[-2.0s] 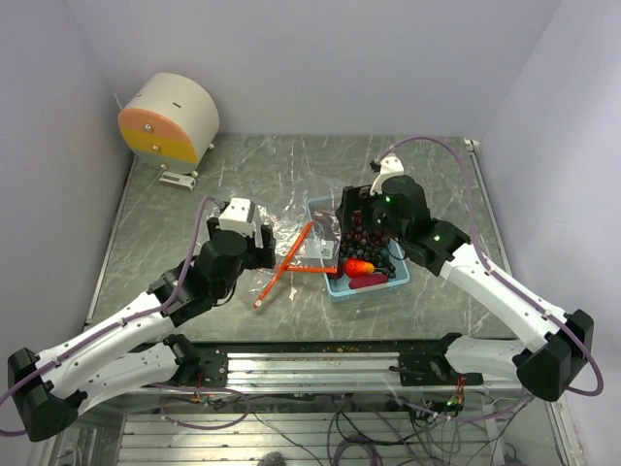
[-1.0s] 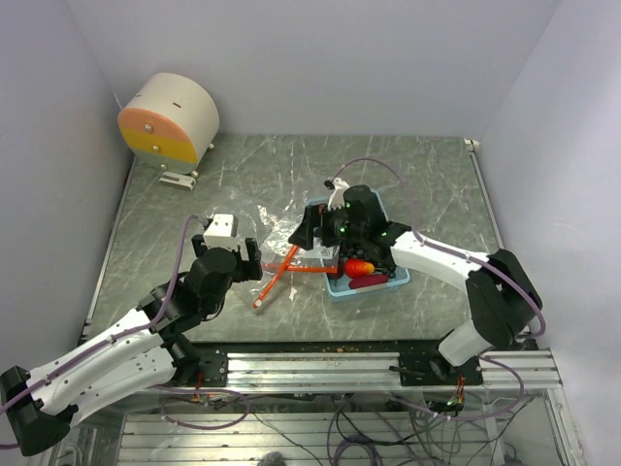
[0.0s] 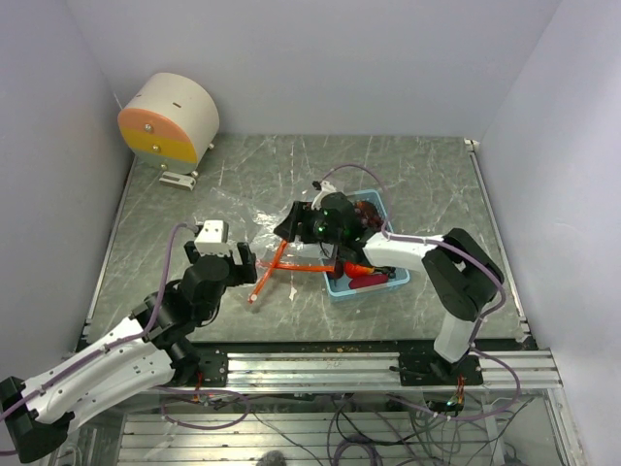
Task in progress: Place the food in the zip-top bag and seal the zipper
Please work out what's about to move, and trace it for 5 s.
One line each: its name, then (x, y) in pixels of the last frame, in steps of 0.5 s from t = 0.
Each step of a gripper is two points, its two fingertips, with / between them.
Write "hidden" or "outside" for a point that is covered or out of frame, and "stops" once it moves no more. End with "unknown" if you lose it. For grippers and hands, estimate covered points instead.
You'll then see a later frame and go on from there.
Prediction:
clear zip-top bag with orange zipper: (243, 238) (227, 241) (213, 244) (212, 244) (212, 245) (217, 251) (226, 261) (233, 264) stops
robot's left gripper: (220, 252)/(254, 252) (218, 260)/(252, 260) (218, 260)/(251, 260) (221, 262)/(254, 263) (219, 260)/(252, 260) (219, 260)/(252, 260) (218, 259)/(251, 259) (223, 263)/(256, 264) (210, 254)/(242, 251) (202, 258)/(234, 251) (200, 259)/(231, 252)
robot's right gripper: (276, 230)/(292, 230) (264, 226)/(278, 228) (265, 225)/(266, 225) (262, 221)/(274, 221) (249, 224)/(277, 221) (260, 224)/(271, 222) (282, 229)/(282, 229) (293, 222)/(293, 222) (279, 251)/(308, 239) (260, 266)/(286, 256) (264, 258)/(285, 253)

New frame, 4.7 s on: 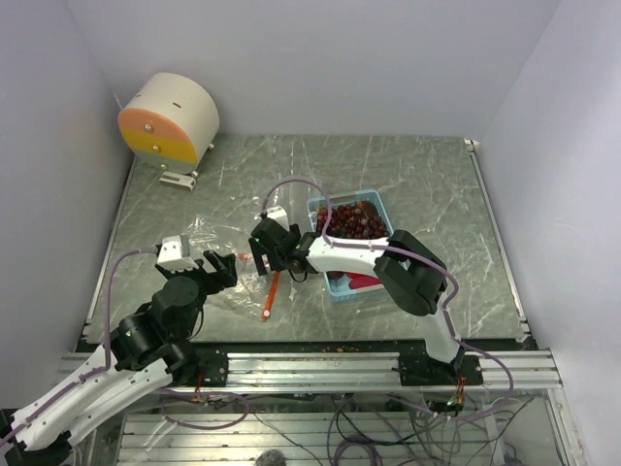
clear zip-top bag with orange zipper: (235, 264) (231, 266) (249, 269) (256, 246) (252, 244) (246, 242) (246, 234) (248, 226) (243, 232) (251, 236) (264, 228)
robot's left gripper: (201, 258)/(233, 252) (200, 259)/(231, 253) (205, 260)/(238, 255) (234, 255)/(265, 258) (259, 249)/(288, 252) (268, 247)/(285, 248) (273, 244)/(274, 244) (256, 247)/(256, 247) (254, 248)/(255, 248) (262, 253)/(263, 253) (226, 252)/(227, 252)
robot's right gripper: (263, 264)/(288, 256) (273, 251)/(274, 251) (290, 246)/(290, 246) (283, 222)/(283, 222) (271, 225)/(271, 225) (269, 226)/(269, 226) (270, 226)/(270, 226) (268, 232)/(292, 225) (270, 240)/(293, 230) (265, 242)/(283, 234) (301, 229)/(301, 229)

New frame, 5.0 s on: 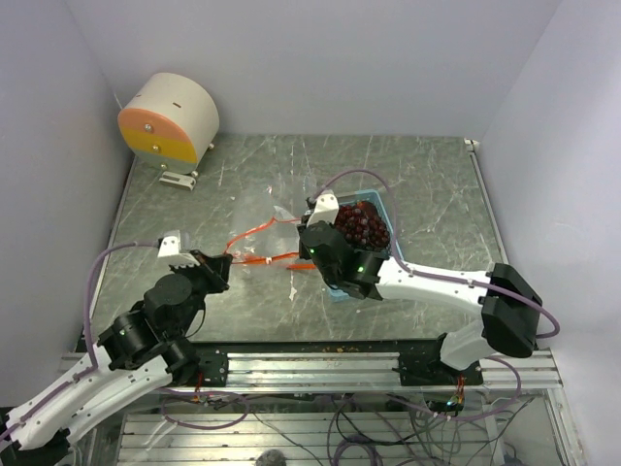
clear zip-top bag with orange zipper: (264, 228) (265, 234) (266, 240) (262, 244) (258, 247) (245, 237) (236, 230) (246, 242) (249, 246) stops
dark red grape bunch: (351, 223) (351, 223) (351, 223) (351, 223) (351, 223) (349, 224) (347, 225) (347, 225) (347, 227) (349, 230) (348, 238)
robot's left gripper: (227, 252)/(228, 252) (233, 245)/(257, 245) (256, 242)/(269, 242) (220, 234)/(221, 234) (222, 238)/(222, 238) (231, 243)/(232, 243) (214, 231)/(214, 231) (242, 246)/(243, 246) stops
robot's right gripper: (301, 229)/(301, 229) (284, 237)/(284, 237) (274, 235)/(274, 235) (294, 237)/(294, 237) (270, 255)/(292, 243) (298, 244)/(329, 230) (347, 223)/(378, 225) (341, 219)/(372, 219) (347, 218)/(351, 218) (355, 205)/(355, 205) (349, 244)/(365, 243)

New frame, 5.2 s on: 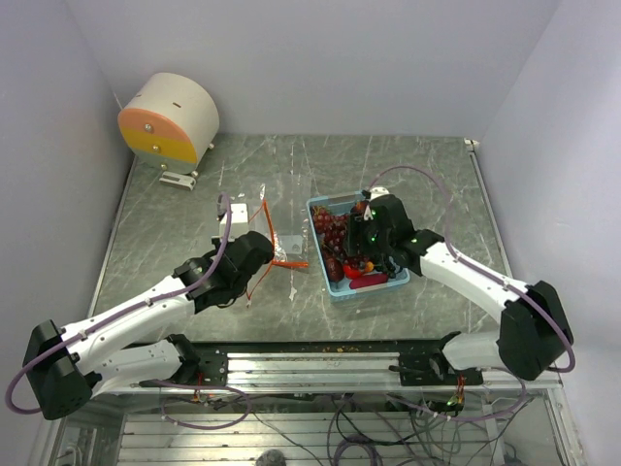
clear zip-top bag with orange zipper: (247, 247) (247, 247) (248, 246) (250, 246) (256, 245) (262, 245) (262, 245) (257, 247) (260, 244) (263, 244) (266, 247)
dark red grape bunch: (346, 243) (346, 240) (341, 235) (324, 236) (301, 250) (286, 240) (279, 232) (278, 244) (279, 240) (277, 240) (271, 245)
robot's left gripper: (239, 248)/(239, 248) (241, 249)/(241, 249) (241, 249)/(242, 249) (244, 246)/(244, 246) (251, 245)/(251, 245) (254, 244)/(254, 244) (257, 248)/(258, 248) (248, 251)/(249, 251) (253, 249)/(254, 249) (263, 255)/(264, 255) (263, 247)/(263, 247)
robot's right gripper: (344, 244)/(362, 241) (341, 248)/(348, 246) (347, 236)/(349, 235) (321, 249)/(322, 248) (299, 260)/(299, 259) (282, 247)/(284, 247) (274, 238)/(275, 237) (268, 249)/(270, 249) (276, 248)/(278, 249) (270, 240)/(272, 241) (258, 229)/(280, 229)

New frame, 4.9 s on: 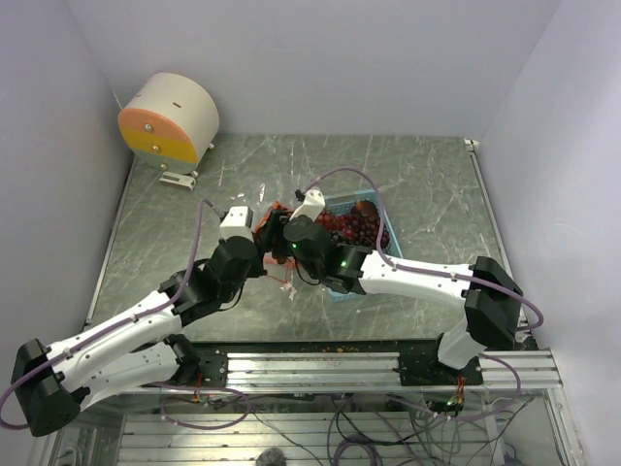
clear zip-top bag with orange zipper: (266, 247) (269, 252) (270, 252) (265, 252) (263, 252) (265, 252) (263, 252) (268, 253) (269, 255) (273, 261) (278, 264)
dark red grape bunch: (273, 243) (260, 268) (257, 267) (257, 267) (257, 268) (257, 268) (258, 270) (262, 272) (261, 272) (265, 273) (269, 273)
red grape bunch: (369, 232) (369, 232) (369, 232) (367, 234) (366, 235) (363, 236) (349, 227) (316, 227) (284, 240) (278, 252) (274, 260)
robot's left gripper: (263, 249)/(264, 249) (258, 239)/(258, 239) (248, 235)/(249, 235) (249, 239)/(249, 239) (249, 241)/(250, 241) (248, 241)/(249, 241) (250, 243)/(251, 243) (258, 244)/(258, 244) stops
robot's right gripper: (257, 231)/(278, 231) (274, 229)/(298, 223) (335, 209)/(364, 210) (348, 216)/(373, 215) (354, 224)/(372, 223) (370, 224)/(370, 224) (348, 209)/(349, 209) (314, 206)/(315, 205) (277, 223)/(278, 223) (271, 240)/(272, 239) (283, 236)/(306, 225)

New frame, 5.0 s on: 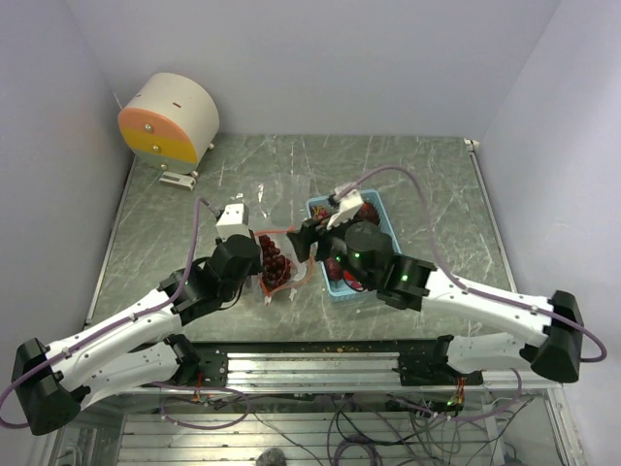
clear zip-top bag with orange zipper: (278, 264) (278, 266) (277, 266) (276, 266) (275, 266) (275, 266) (276, 265) (275, 263) (272, 270) (262, 278) (262, 278)
dark red grape bunch: (270, 273) (268, 275) (267, 276) (267, 276) (267, 276) (267, 276) (268, 276) (268, 272) (261, 269) (254, 277) (254, 278)
red grape bunch: (274, 260) (272, 262) (271, 263) (270, 263) (270, 263) (270, 263) (270, 263) (272, 260) (267, 262) (258, 271) (258, 272)
black grape bunch: hidden (342, 247) (342, 248) (337, 237) (333, 227) (306, 235) (285, 247) (278, 256) (281, 280) (267, 289) (267, 289)
robot's right gripper: (290, 230)/(314, 220) (331, 222)/(357, 218) (330, 246)/(354, 240) (341, 240)/(341, 240) (343, 212)/(344, 212) (307, 223)/(307, 223) (284, 238)/(285, 238) (271, 241)/(285, 232) (305, 209)/(337, 200) (343, 232)/(372, 230) (359, 250)/(383, 250)

